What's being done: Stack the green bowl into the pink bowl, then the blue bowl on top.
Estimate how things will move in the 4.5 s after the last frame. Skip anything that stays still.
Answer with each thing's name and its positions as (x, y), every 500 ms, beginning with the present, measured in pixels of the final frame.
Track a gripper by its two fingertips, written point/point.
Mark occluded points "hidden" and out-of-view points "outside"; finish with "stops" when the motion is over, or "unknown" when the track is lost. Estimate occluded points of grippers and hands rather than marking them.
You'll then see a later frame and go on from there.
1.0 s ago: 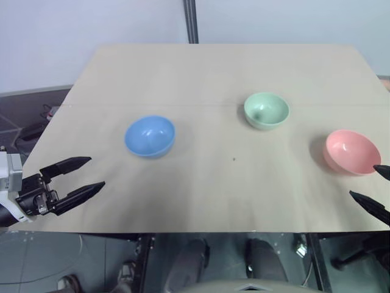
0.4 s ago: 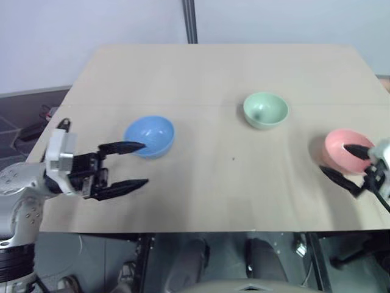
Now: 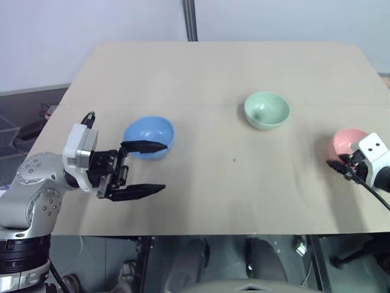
pink bowl: (353, 151) (311, 148) (240, 145) (236, 143) (232, 143) (232, 143) (233, 141) stops
green bowl: (266, 110) (265, 110) (262, 109) (262, 109) (258, 109) (268, 85) (232, 134) (237, 139) stops
blue bowl: (149, 137) (148, 137) (145, 137) (145, 137) (138, 140) (138, 140) (138, 140) (143, 139) (137, 138) (194, 102)
left gripper: (168, 146)/(166, 186) (171, 150)/(170, 188) (172, 149)/(174, 186) (168, 134)/(180, 162) (160, 134)/(175, 159) (160, 135)/(176, 160) (157, 132)/(175, 154) (144, 138)/(163, 157) (151, 150)/(157, 154) (196, 121)/(200, 129)
right gripper: (338, 155)/(326, 161) (299, 157)/(289, 165) (229, 161)/(224, 175) (263, 104)/(252, 130) (261, 117)/(260, 131) (261, 108)/(258, 114) (227, 136)/(228, 151) (236, 120)/(227, 151) (256, 132)/(241, 160) (294, 145)/(274, 167)

